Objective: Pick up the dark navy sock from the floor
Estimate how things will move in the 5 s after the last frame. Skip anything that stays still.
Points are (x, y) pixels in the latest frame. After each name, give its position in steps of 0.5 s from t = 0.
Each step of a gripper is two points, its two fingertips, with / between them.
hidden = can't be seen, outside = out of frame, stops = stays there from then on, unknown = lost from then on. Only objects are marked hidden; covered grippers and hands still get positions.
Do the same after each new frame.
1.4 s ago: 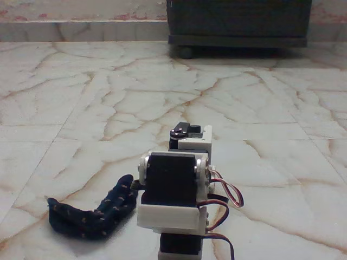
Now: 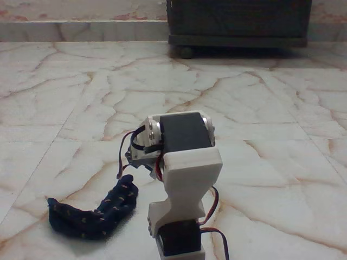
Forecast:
dark navy patterned sock: (96, 216) (96, 216) (96, 216) (95, 216) (101, 215) (118, 211) (134, 208) (162, 171) (192, 125) (198, 116) (198, 115)
gripper: (153, 179)/(153, 179) (138, 204)/(133, 198) (115, 232)/(111, 226) (113, 254)/(110, 249) (109, 245)/(109, 245) (124, 227)/(124, 227) (148, 203)/(148, 203) (188, 171)/(188, 171) (194, 131)/(193, 131) (192, 123)/(192, 122) (192, 124)/(191, 124)

